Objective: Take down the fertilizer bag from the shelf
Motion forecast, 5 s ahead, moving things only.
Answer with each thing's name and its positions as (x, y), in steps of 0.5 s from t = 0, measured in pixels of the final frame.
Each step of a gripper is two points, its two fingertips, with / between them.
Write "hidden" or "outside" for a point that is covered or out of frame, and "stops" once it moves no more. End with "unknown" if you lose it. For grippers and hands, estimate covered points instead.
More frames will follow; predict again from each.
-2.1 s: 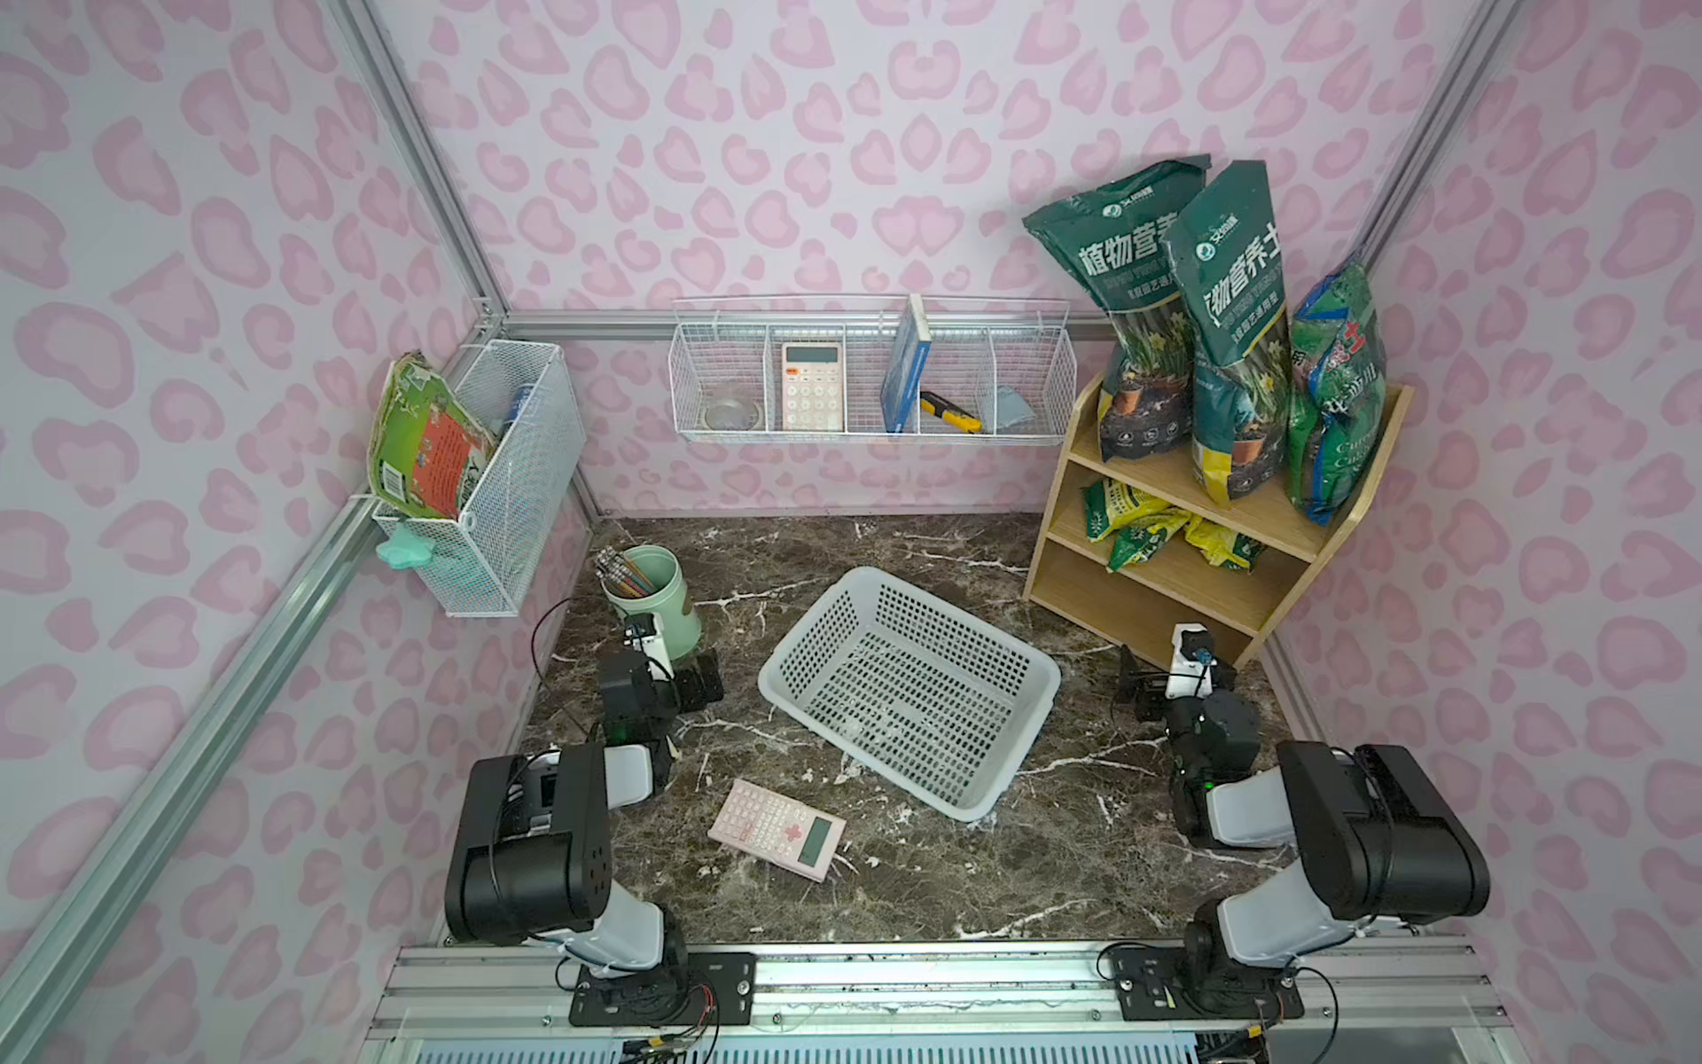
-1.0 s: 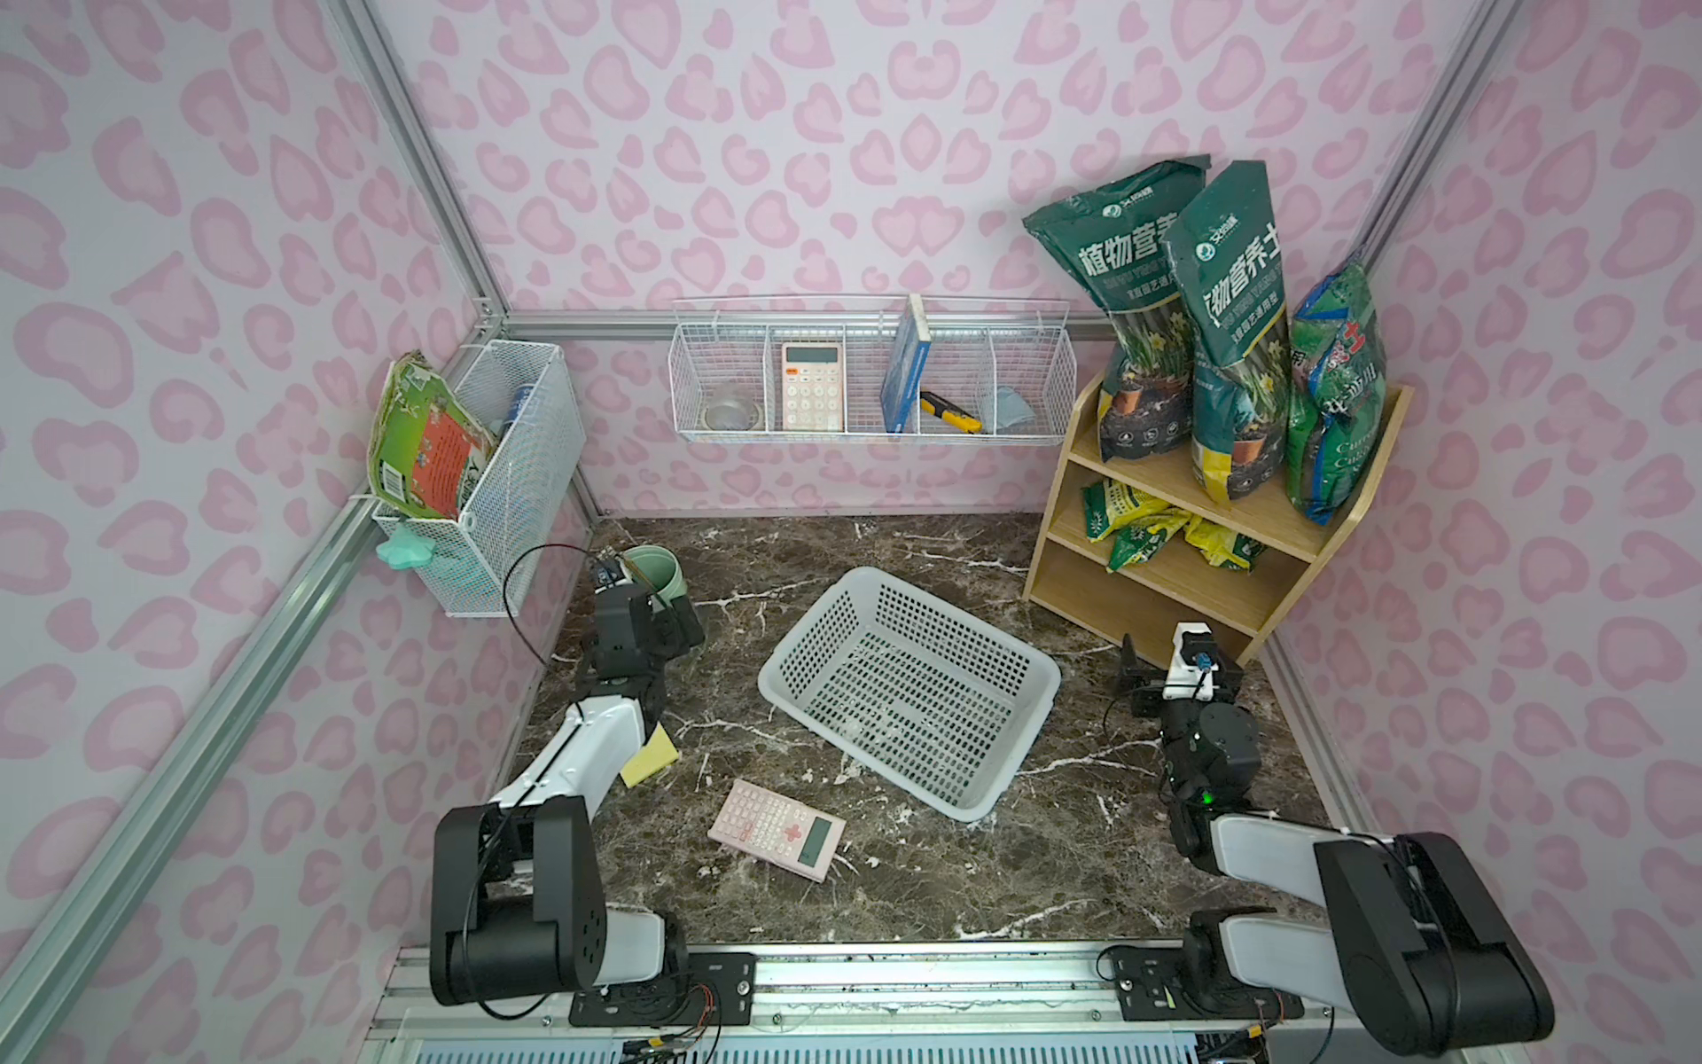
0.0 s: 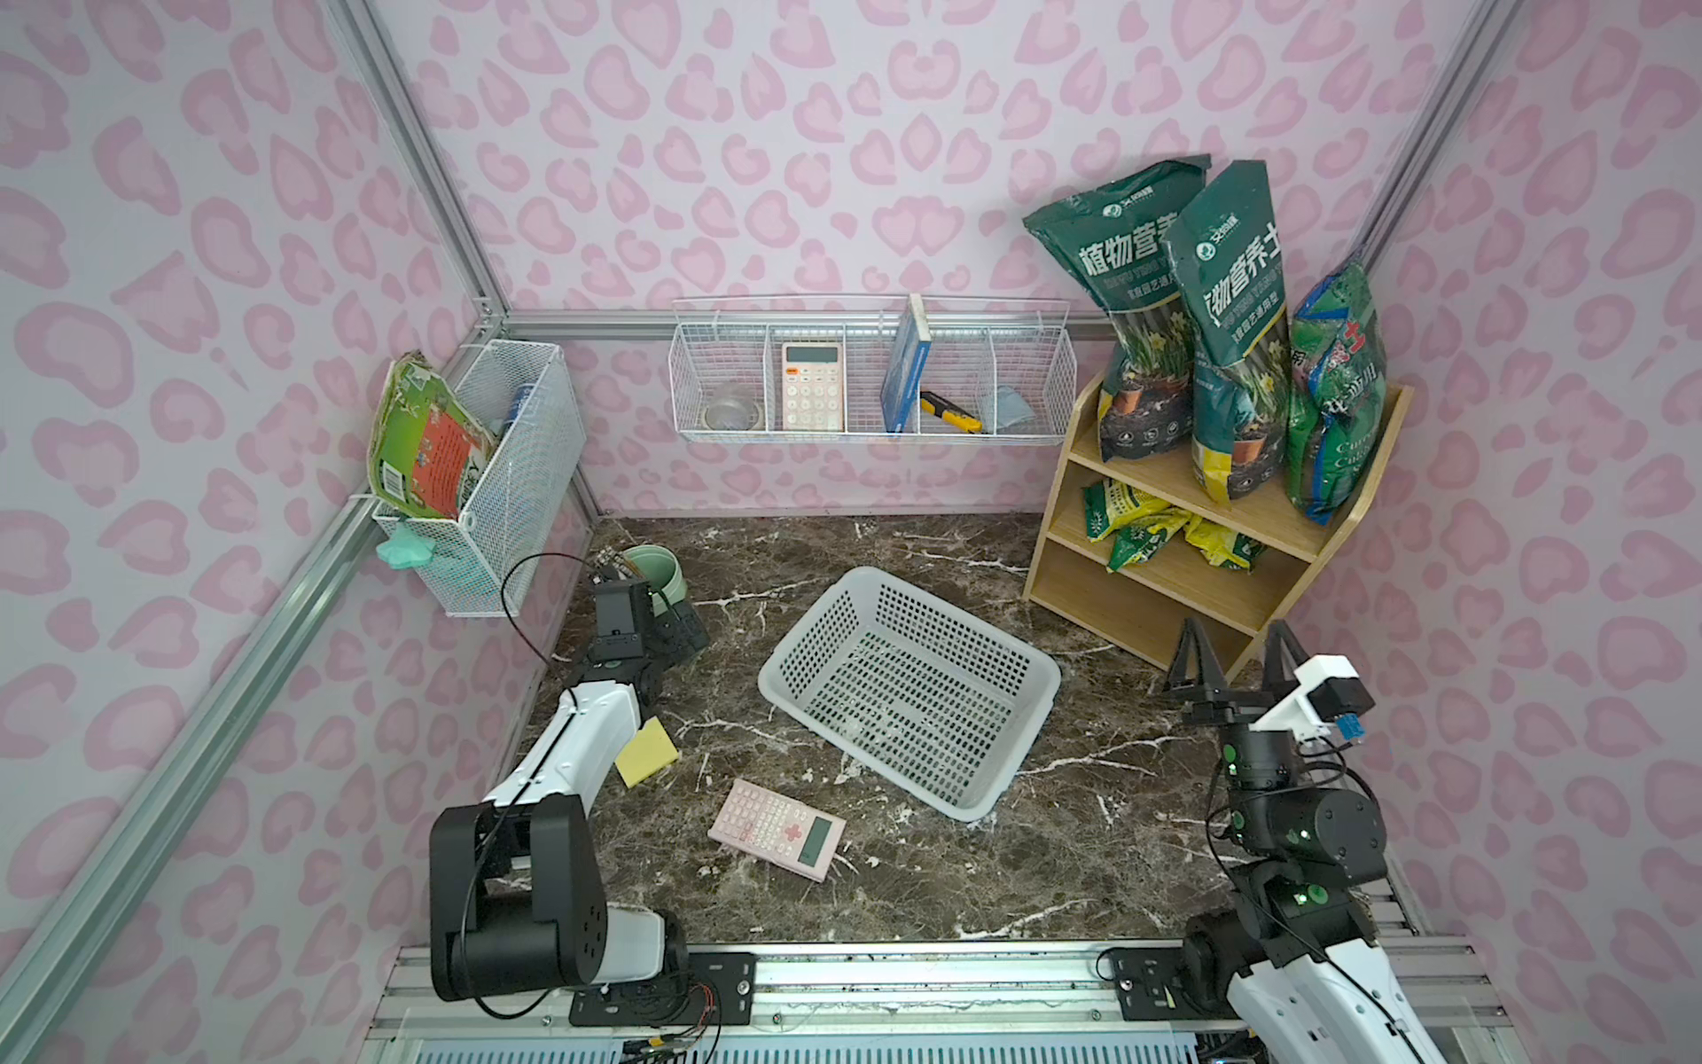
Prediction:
green and blue fertilizer bag: (1335, 394) (1335, 394) (1335, 394) (1335, 394) (1335, 394) (1335, 394) (1335, 394) (1339, 399) (1365, 421) (1311, 454) (977, 530)
robot's left gripper: (628, 651)/(689, 618) (626, 652)/(687, 619) (633, 650)/(693, 618) (634, 649)/(695, 618) (636, 647)/(696, 616) (637, 648)/(697, 617) (637, 647)/(697, 616) (639, 646)/(700, 615) (692, 587)/(747, 561) (697, 543)/(735, 497) (668, 578)/(707, 535)
robot's right gripper: (1187, 618)/(1267, 621) (1233, 433)/(1333, 457) (1331, 362)/(1435, 399) (1302, 367)/(1392, 392) (1338, 374)/(1341, 374) (1411, 337)/(1420, 340) (1295, 346)/(1388, 369) (1344, 360)/(1349, 361) (1423, 396)/(1427, 398) (1350, 422)/(1353, 423) (1001, 509)/(1004, 508)

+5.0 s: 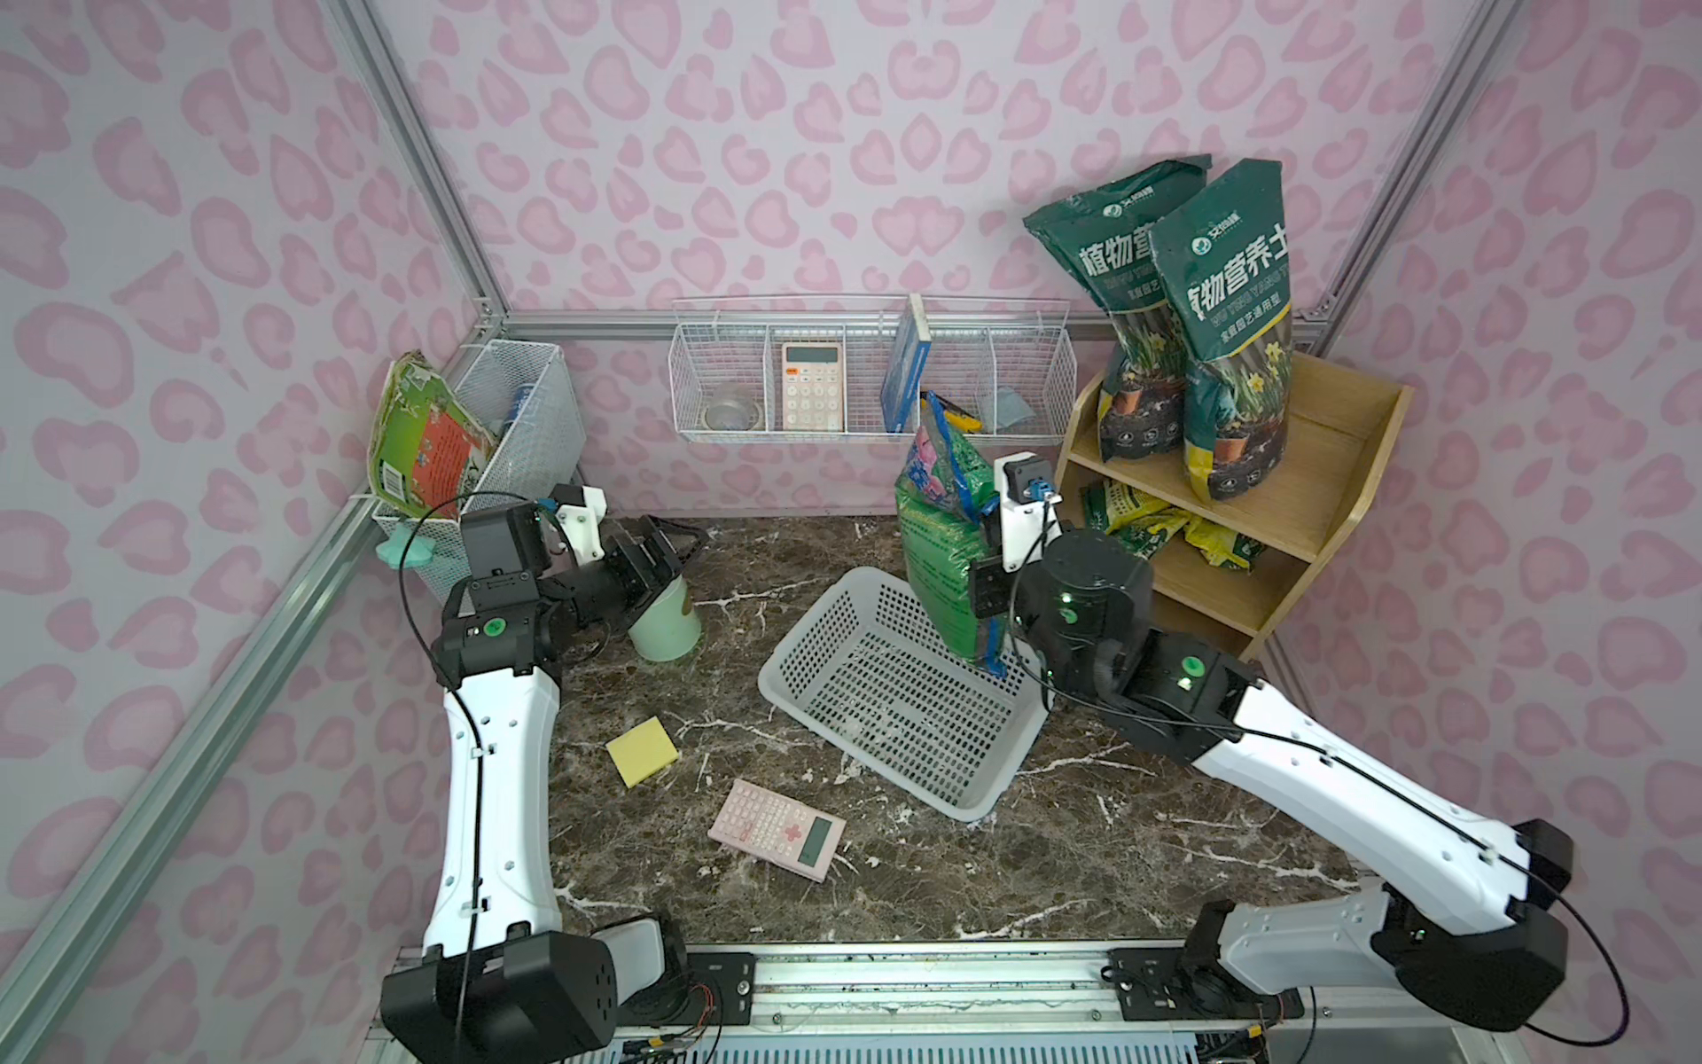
green and blue fertilizer bag: (955, 535) (898, 560) (876, 579) (853, 598) (835, 611) stops
robot's right gripper: (988, 510)/(991, 509) (915, 542)/(917, 542) (894, 563)/(896, 563) (857, 580)/(859, 580) (794, 588)/(839, 589) (802, 565)/(872, 552) (1069, 369)/(1171, 382) (1167, 381)/(1267, 407) (1211, 351)/(1303, 368) (1159, 363)/(1241, 363) (1177, 382)/(1236, 382)

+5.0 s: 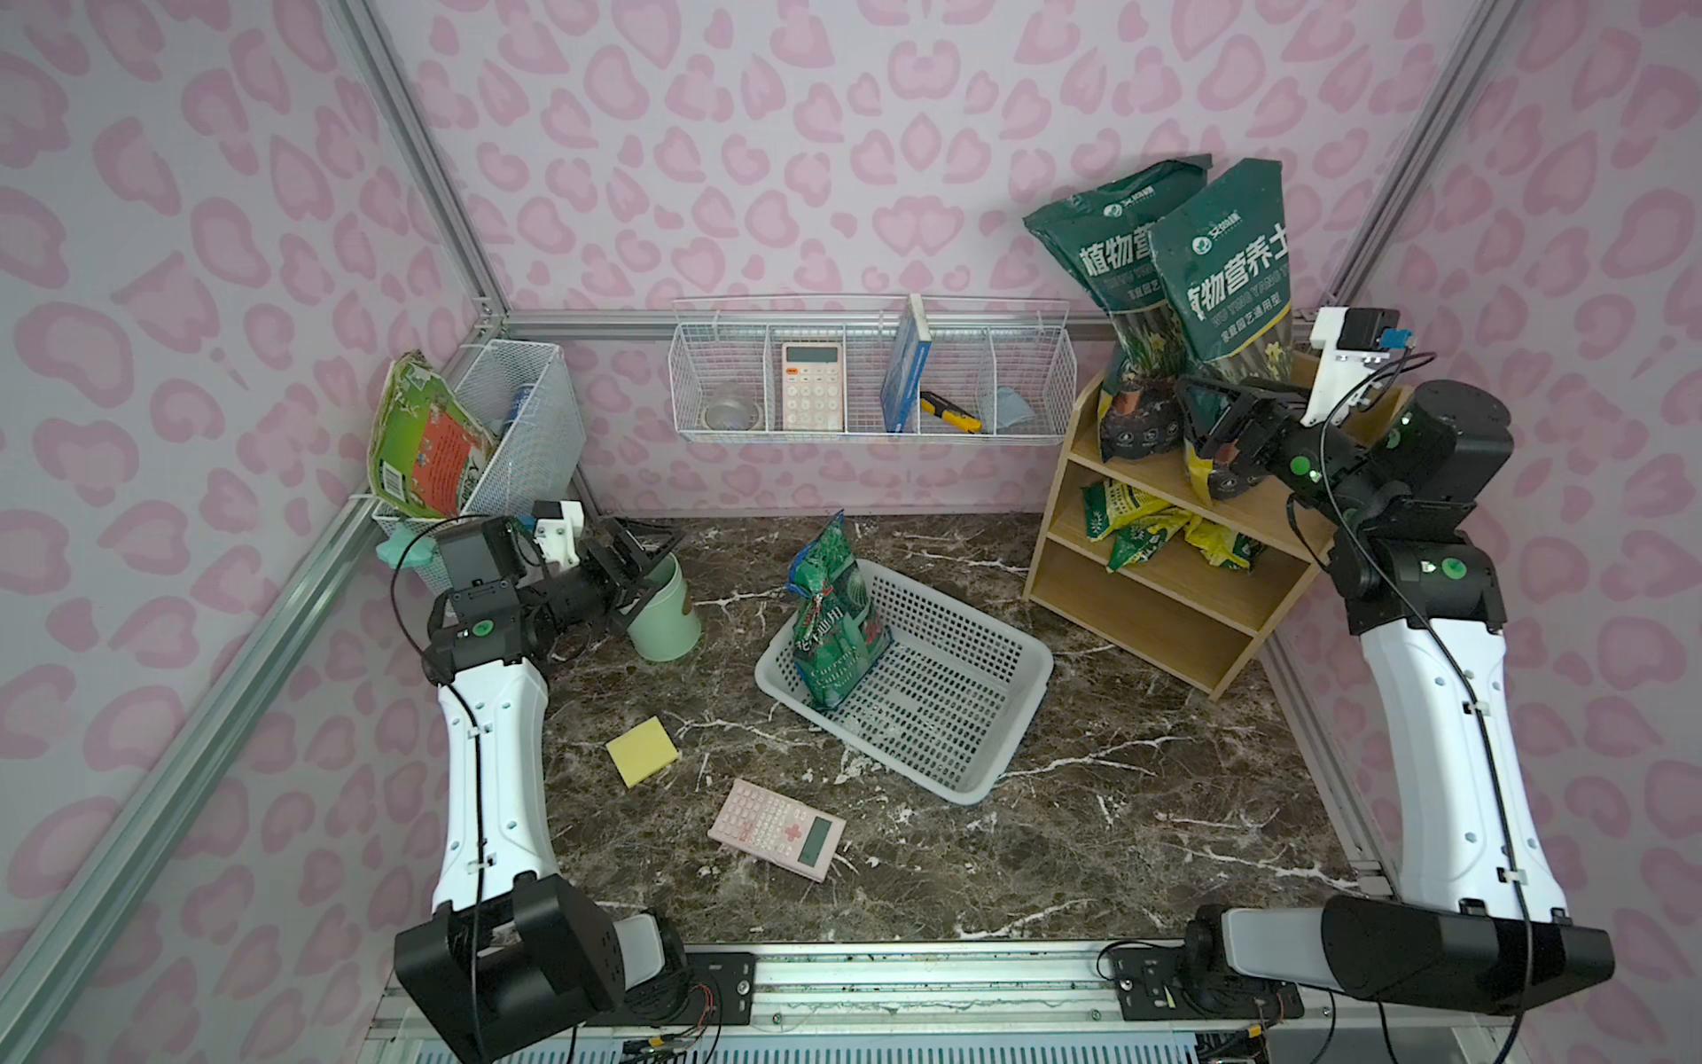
large dark green soil bag: (1229, 325) (1228, 325) (1226, 325) (1223, 330) (1199, 392) (1048, 475) (965, 504) (908, 536) (878, 552) (860, 572) (851, 590)
robot's right gripper: (1177, 382)/(1236, 382) (1195, 335)/(1272, 332) (1162, 353)/(1240, 349) (1189, 332)/(1192, 332) (1147, 394)/(1150, 394) (1073, 431)/(1076, 431) (941, 482)/(944, 481) (905, 510)/(907, 509) (862, 535)/(864, 534) (844, 551)/(846, 549) (816, 585)/(819, 583)

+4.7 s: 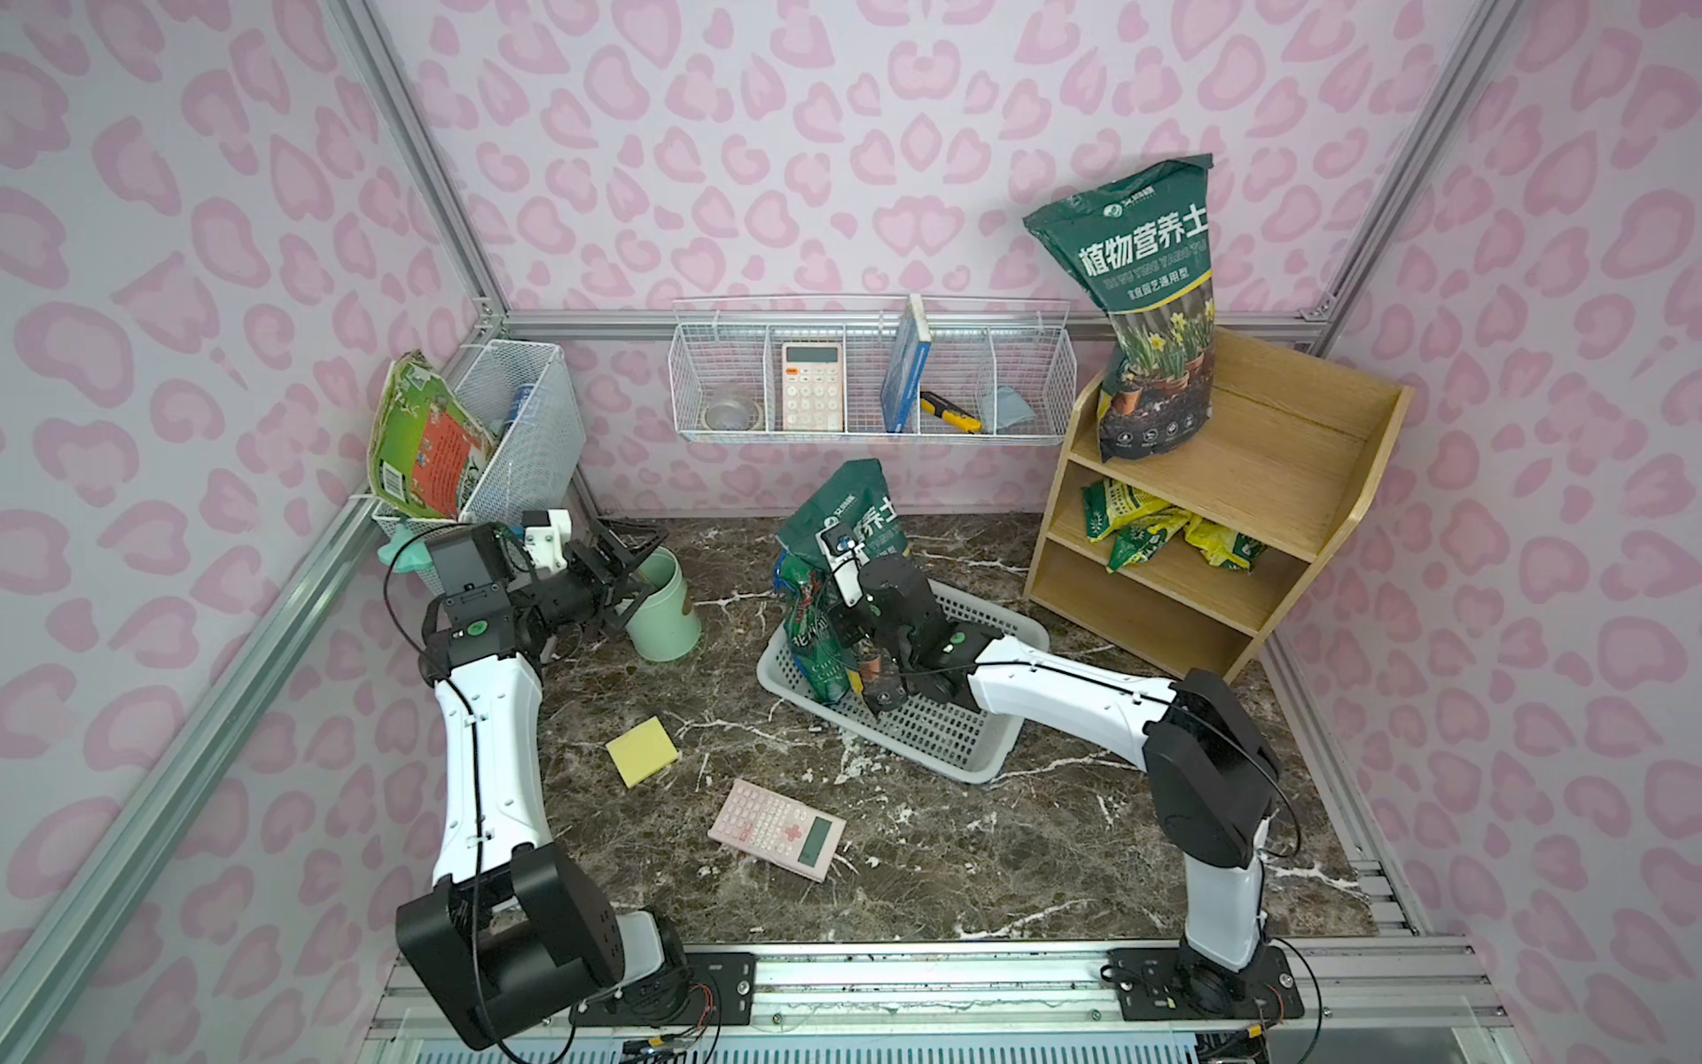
large dark green soil bag: (1136, 301) (1136, 301) (1136, 301) (1136, 301) (1136, 301) (1134, 301) (1136, 301) (1151, 295) (1121, 316) (1012, 356) (964, 409)
robot's right gripper: (829, 577)/(831, 576) (798, 593)/(819, 577) (814, 554)/(884, 507) (1042, 401)/(1127, 409) (1056, 385)/(1124, 396) (1077, 387)/(1161, 392) (1080, 389)/(1161, 390) (1133, 368)/(1198, 375) (1137, 396)/(1145, 396) (1047, 447)/(1058, 447) (994, 496)/(1004, 496)

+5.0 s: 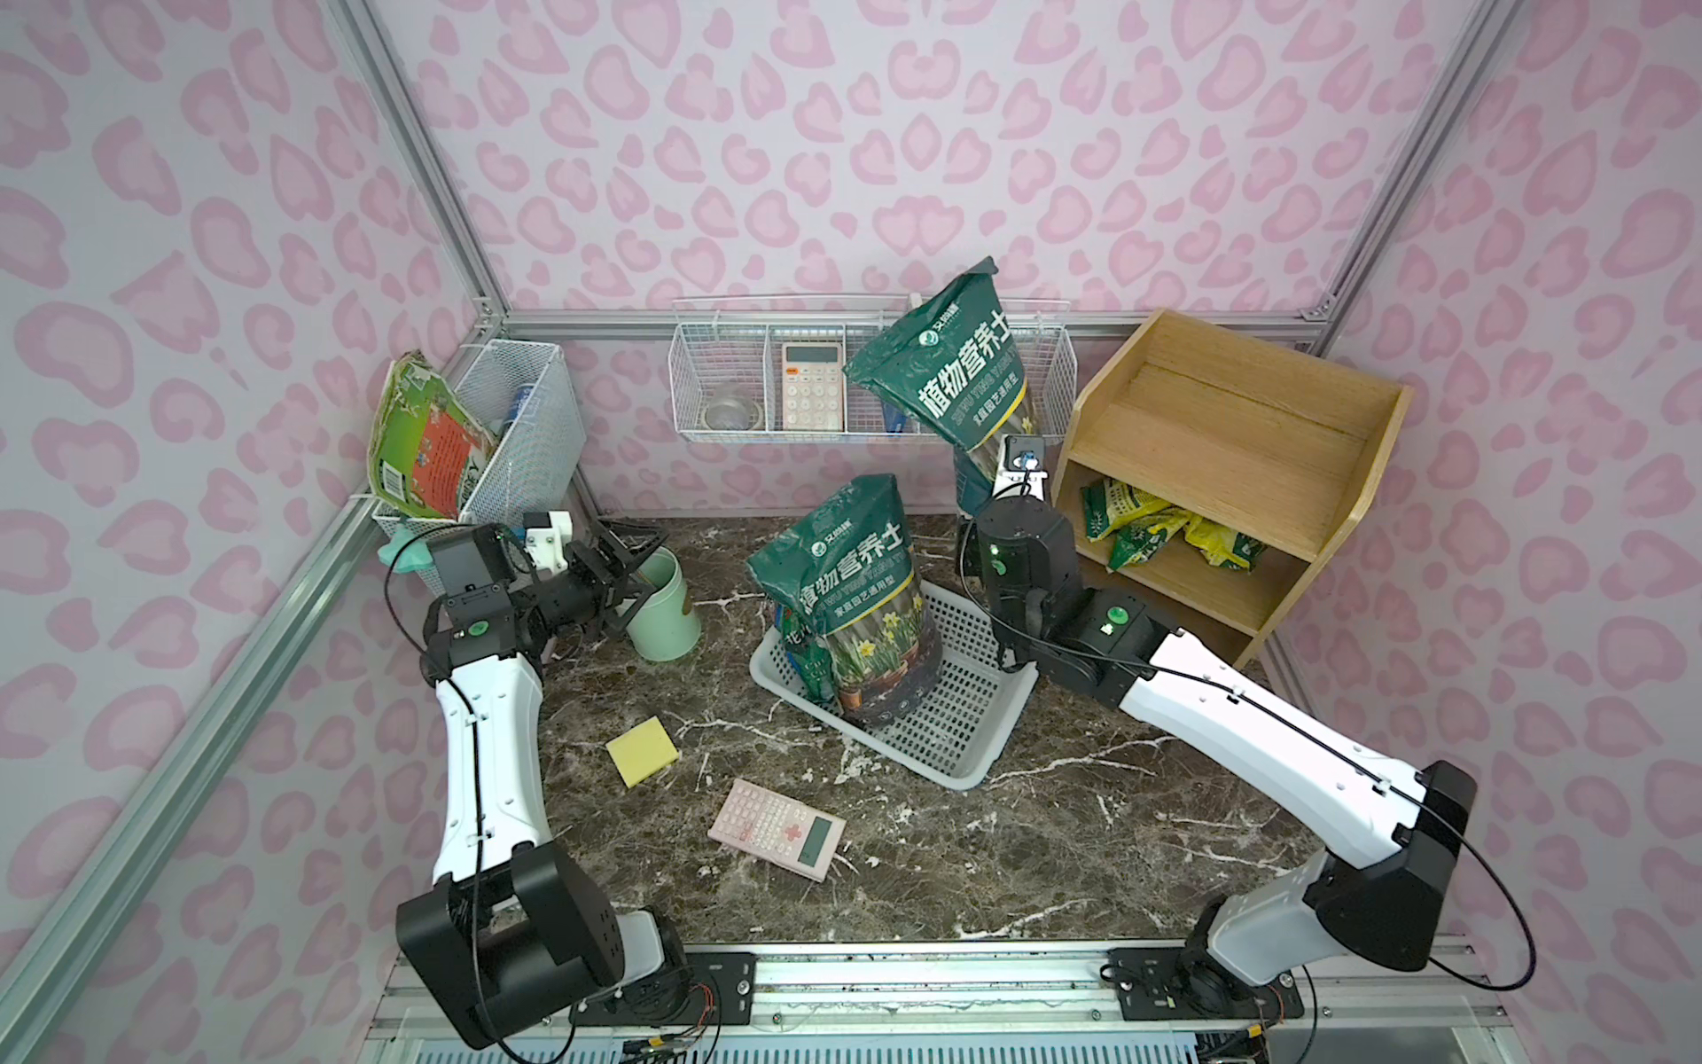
large dark green soil bag: (965, 404) (945, 474) (910, 516) (919, 563) (888, 579) (910, 592) stops
robot's right gripper: (992, 493)/(1002, 493) (971, 552)/(981, 553) (927, 579)/(937, 579) (943, 618)/(952, 619) (915, 643)/(924, 642) (932, 657)/(941, 657) (877, 648)/(942, 644) (1021, 569)/(1093, 585) (1071, 542)/(1127, 560) (1111, 543)/(1173, 566) (1140, 533)/(1159, 539)

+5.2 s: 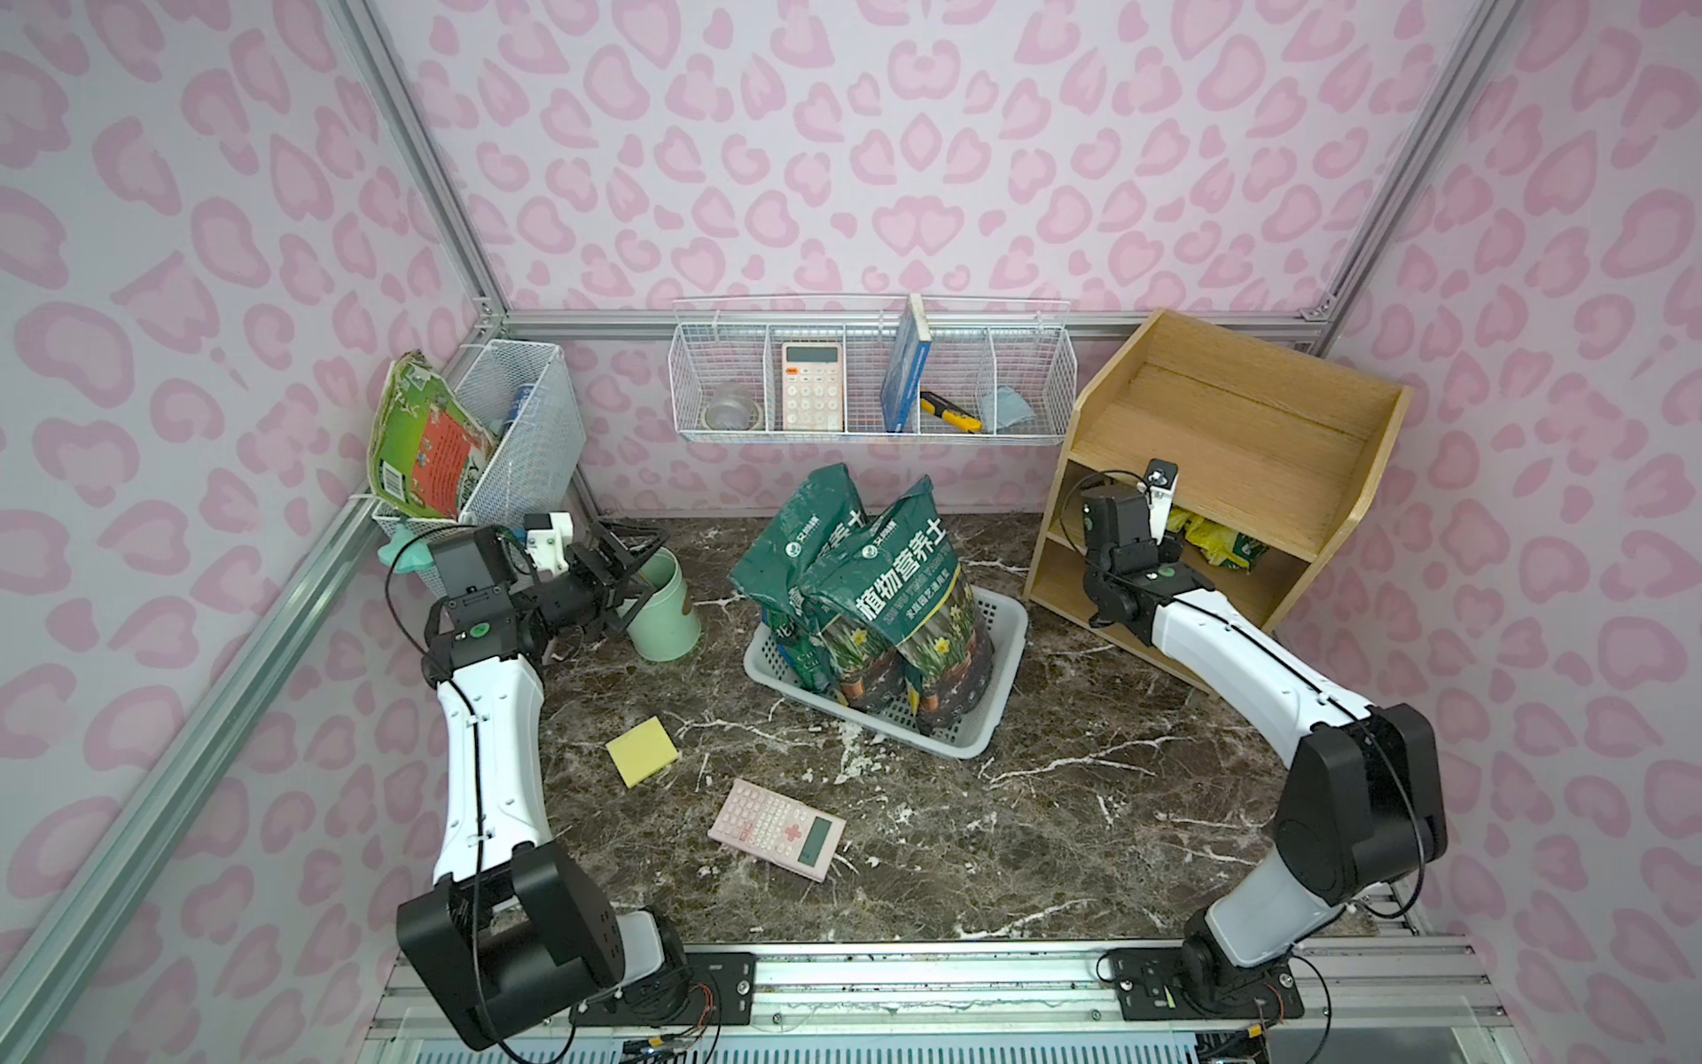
small yellow-green packet: hidden (1130, 548) (1106, 569) (1036, 592) (982, 633) (967, 648) (967, 666) (989, 648) (997, 642) (995, 645) (990, 660)
robot's right gripper: (1148, 530)/(1150, 530) (1149, 540)/(1152, 541) (1106, 553)/(1109, 554) (1042, 565)/(1043, 565) (983, 614)/(985, 615) (968, 633)/(969, 633) (958, 657)/(959, 658) (999, 624)/(1001, 625) (1003, 621)/(1005, 621) (1021, 622)/(1023, 623) (995, 632)/(997, 632)

